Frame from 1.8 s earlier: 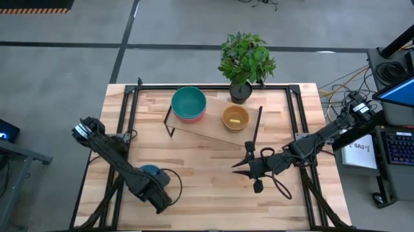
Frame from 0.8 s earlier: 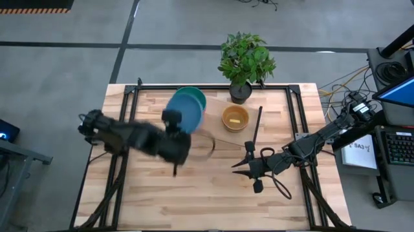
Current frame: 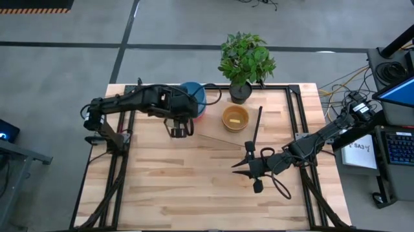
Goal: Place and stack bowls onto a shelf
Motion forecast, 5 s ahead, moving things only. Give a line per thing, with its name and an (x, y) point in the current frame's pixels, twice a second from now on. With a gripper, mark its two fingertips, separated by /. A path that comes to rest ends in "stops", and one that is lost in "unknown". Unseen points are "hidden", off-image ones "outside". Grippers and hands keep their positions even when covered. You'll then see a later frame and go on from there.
robot's left gripper: (188, 114)/(188, 115) (188, 108)/(188, 113) (197, 106)/(197, 107) (196, 109)/(196, 109) (192, 112)/(192, 112) (178, 110)/(178, 110) (175, 121)/(175, 121) (171, 138)/(171, 138) (164, 131)/(164, 131) (162, 136)/(162, 136) (163, 140)/(163, 140)
robot's right gripper: (232, 171)/(232, 168) (233, 171)/(232, 168) (233, 171)/(232, 168) (233, 171)/(232, 168) (233, 171)/(232, 168) (233, 171)/(232, 168) (233, 172)/(232, 168) (233, 155)/(233, 152) (242, 146)/(242, 143) (252, 145)/(251, 142) (256, 145)/(256, 142)

